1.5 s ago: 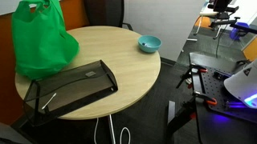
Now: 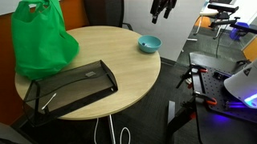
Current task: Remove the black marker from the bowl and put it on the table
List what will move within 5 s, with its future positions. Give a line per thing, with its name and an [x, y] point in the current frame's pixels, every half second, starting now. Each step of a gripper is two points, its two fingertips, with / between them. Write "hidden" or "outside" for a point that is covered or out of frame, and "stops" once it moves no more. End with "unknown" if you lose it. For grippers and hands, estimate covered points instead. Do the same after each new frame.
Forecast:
black marker: [148, 46] [148, 46] [148, 46] [148, 46] [148, 46] [149, 45] [150, 43] [147, 45] [145, 48] [141, 61] [140, 64]
gripper: [164, 18]/[154, 22] [163, 18]/[153, 22] [159, 22]/[149, 25] [152, 37]/[143, 41] [153, 40]/[144, 44] [150, 46]/[146, 48] [149, 42]/[147, 43] [147, 27]/[145, 28] [141, 46]/[139, 47] [140, 60]/[138, 61] [142, 50]/[136, 55]

